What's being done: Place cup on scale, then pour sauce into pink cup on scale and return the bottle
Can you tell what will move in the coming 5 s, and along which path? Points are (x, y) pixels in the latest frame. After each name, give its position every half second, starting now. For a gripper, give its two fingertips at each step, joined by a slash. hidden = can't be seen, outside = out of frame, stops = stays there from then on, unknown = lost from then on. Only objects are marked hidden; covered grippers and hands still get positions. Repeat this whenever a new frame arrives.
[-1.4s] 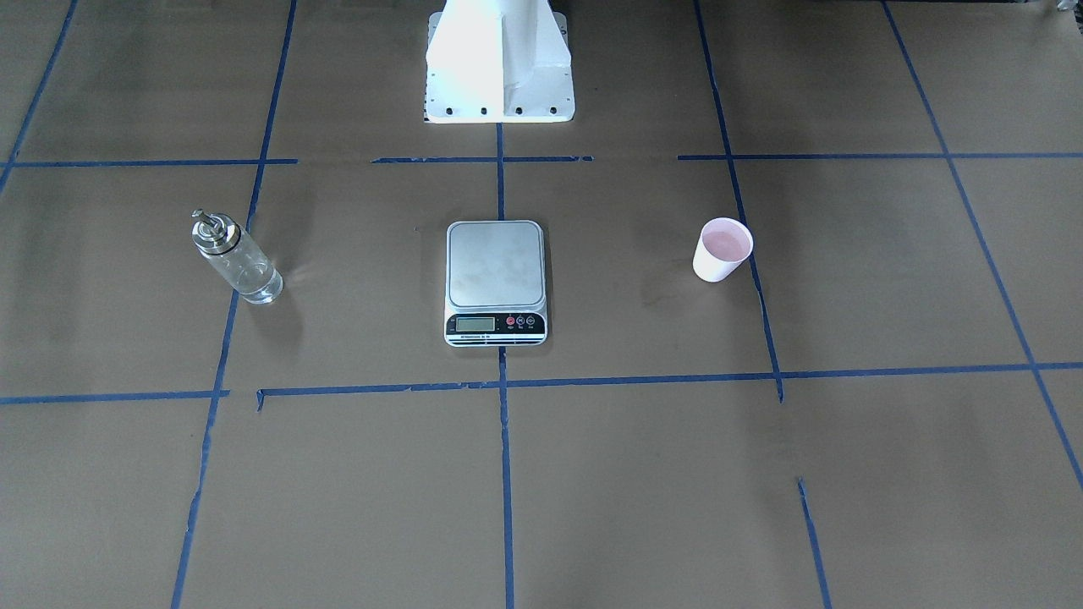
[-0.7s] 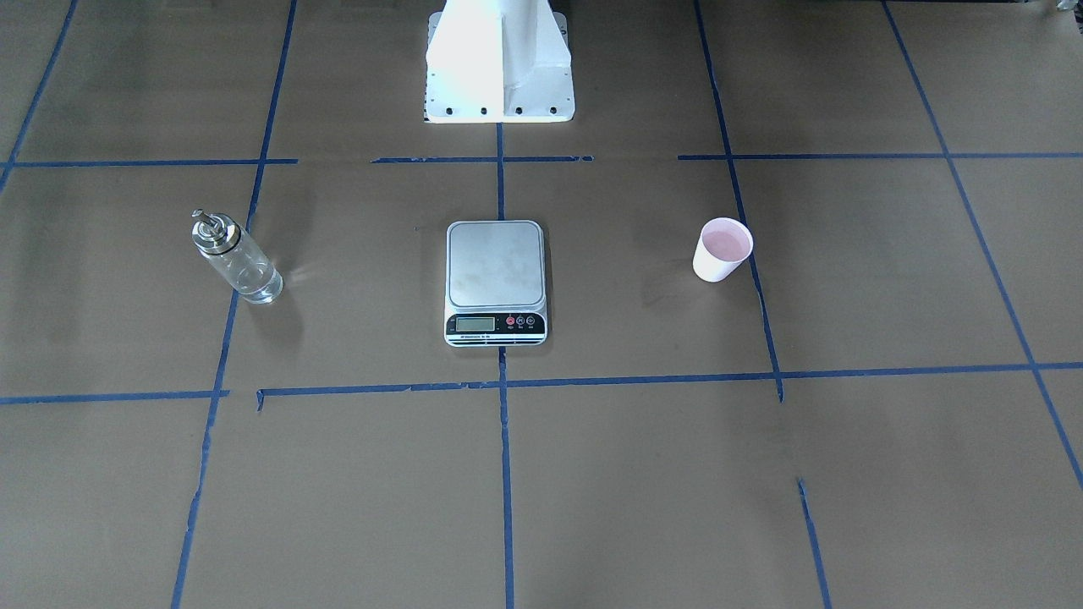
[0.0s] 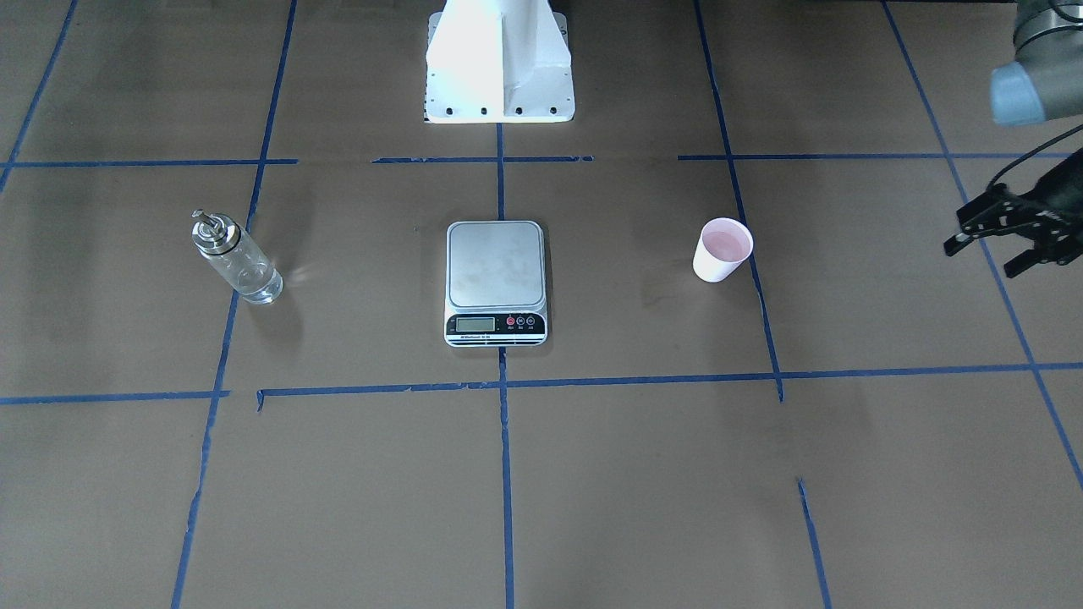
pink cup: (721, 250) (721, 250) (721, 250) (718, 250) (707, 248) (695, 246) (632, 243) (550, 241) (488, 240) (488, 244) (489, 249)
robot's left gripper: (1011, 268)/(953, 249) (852, 258)/(801, 250) (796, 256)/(746, 251) (775, 250)/(727, 244) (754, 249)/(721, 244) (724, 249)/(722, 249) (647, 257)/(645, 257) (538, 248)/(535, 249) (511, 239)/(509, 239) (513, 245)/(511, 245) (511, 251)/(509, 251)

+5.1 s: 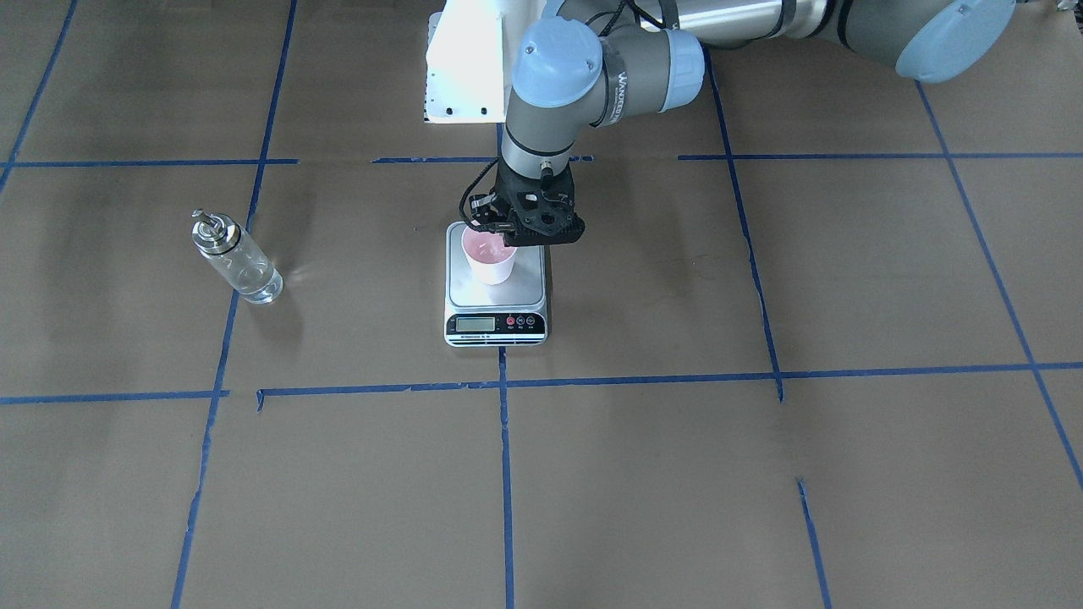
robot's left gripper: (513, 250)/(506, 251) (539, 240)/(494, 243) (574, 239)/(528, 242) (636, 259)/(588, 261) (743, 272)/(692, 270) (769, 275)/(709, 272) (768, 274)/(706, 271) stops
robot's right gripper: outside (16, 254)/outside (103, 170)/(42, 200) (205, 127)/(148, 149) (278, 166)/(221, 175) (274, 216)/(212, 221) (268, 233)/(207, 240) (265, 238)/(202, 243) (272, 241)/(208, 245) (278, 246)/(216, 253) (273, 256)/(209, 263)

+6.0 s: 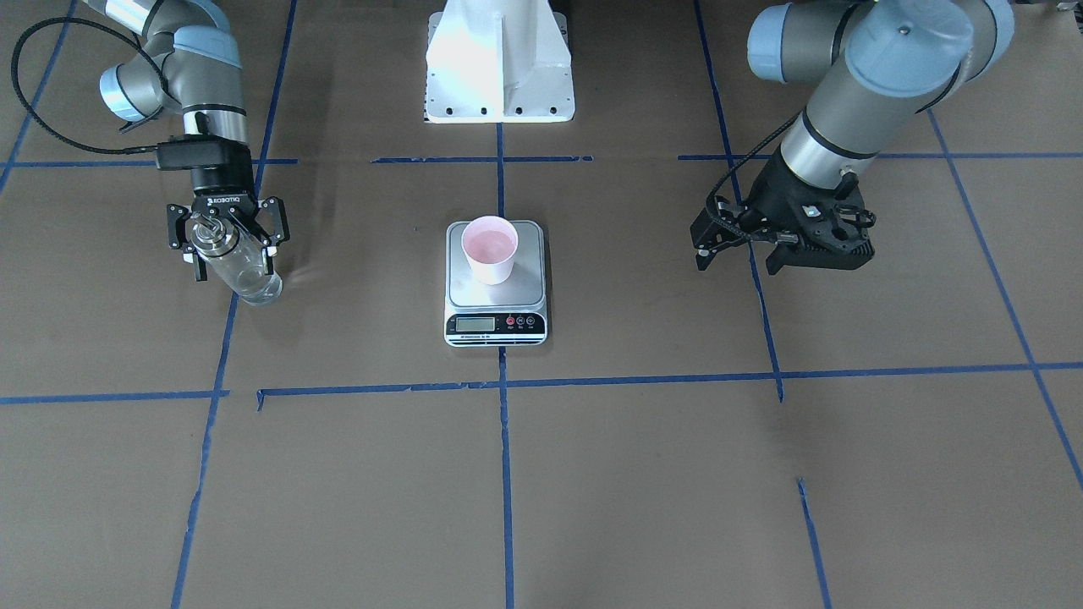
clear glass bottle with metal spout: (237, 259) (243, 261) (263, 260) (308, 252) (354, 245) (372, 241) (368, 239) (367, 235) (366, 232) stops
robot's right gripper: (269, 274)/(207, 280) (270, 286)/(224, 291) (285, 284)/(237, 290) (332, 275)/(283, 282) (389, 270)/(342, 275) (387, 268)/(349, 270) (377, 259)/(352, 260) (371, 252)/(358, 254) (368, 251)/(360, 252) (361, 254)/(358, 253) (355, 256)/(355, 252)

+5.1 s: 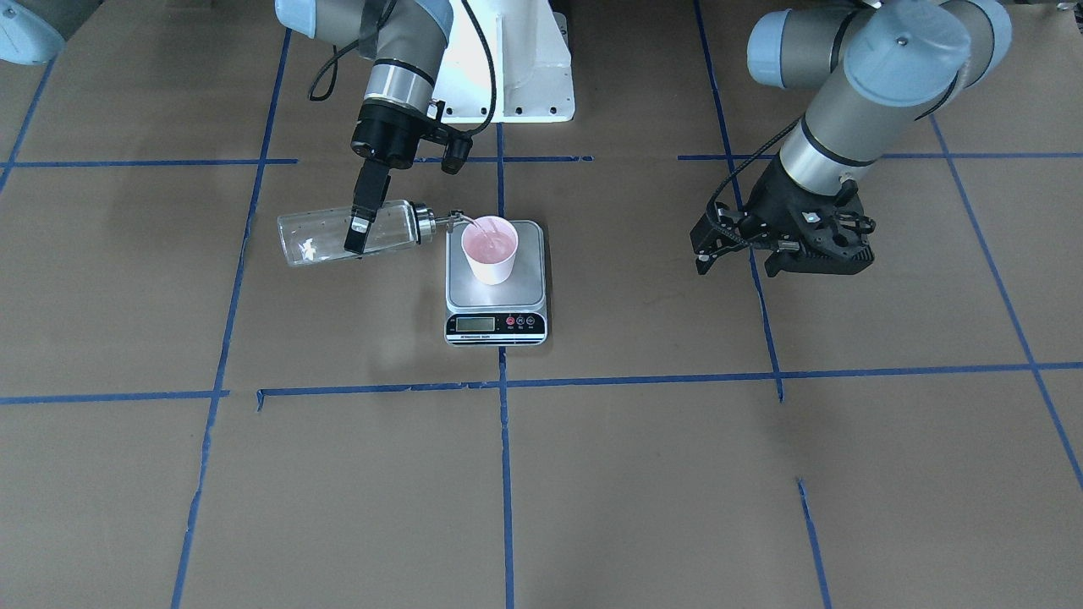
clear glass bottle with metal spout: (357, 232) (355, 232) (353, 232) (352, 233) (350, 232) (347, 230) (343, 227) (322, 231) (269, 249) (236, 261) (230, 267)
robot's right gripper: (355, 256)/(355, 251) (351, 255)/(354, 250) (347, 255)/(353, 250) (349, 257)/(349, 250) (358, 258)/(340, 248) (393, 253)/(353, 244) (415, 244)/(366, 243) (333, 262)/(290, 261) (269, 281)/(227, 276) (259, 294)/(217, 287) (252, 298)/(210, 291)

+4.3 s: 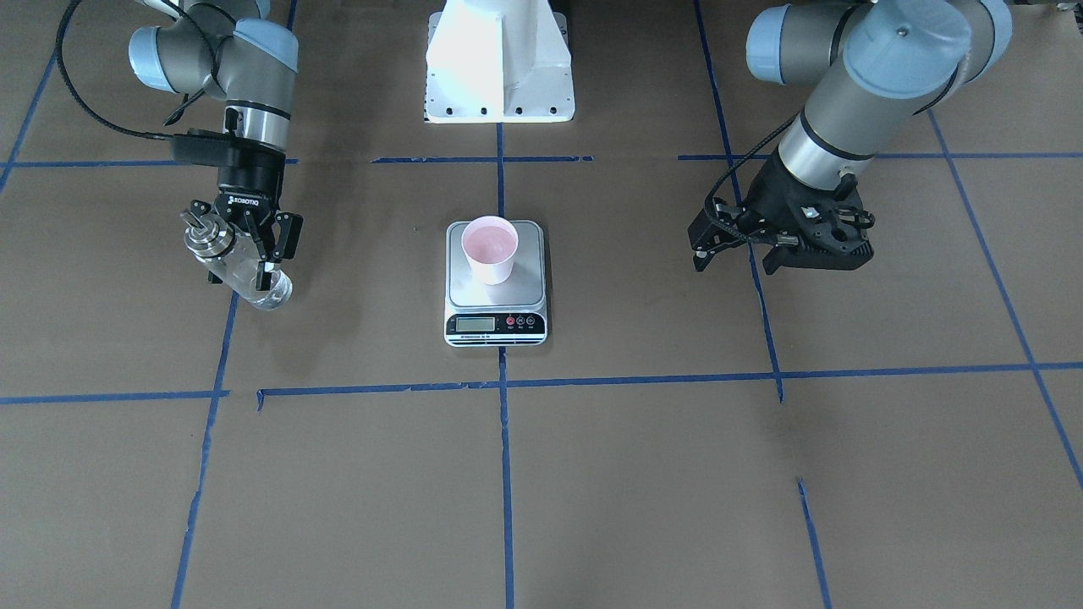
robot's left gripper: (762, 273)/(697, 271) (761, 272)/(697, 270) (760, 271)/(696, 269) (760, 271)/(695, 268) (759, 269)/(695, 266) (759, 267)/(694, 264) (762, 265)/(697, 262) (765, 265)/(701, 263) (775, 270)/(711, 266) (871, 287)/(802, 276) (1047, 299)/(971, 282)
robot's right gripper: (262, 289)/(220, 283) (255, 297)/(213, 290) (249, 299)/(206, 291) (248, 299)/(205, 291) (258, 294)/(198, 283) (262, 283)/(201, 273) (260, 246)/(199, 240) (201, 226)/(137, 216) (137, 225)/(72, 208) (89, 246)/(16, 226) (33, 269)/outside

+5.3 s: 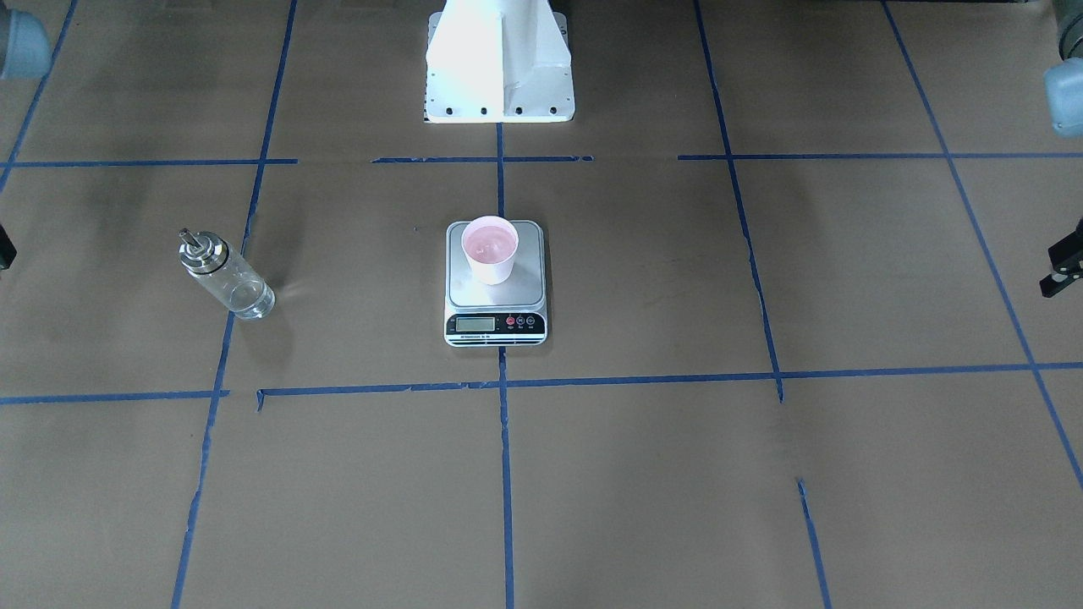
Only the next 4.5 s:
robot's left gripper: outside/(1051, 287) outside outside outside outside/(1075, 228) outside outside stops

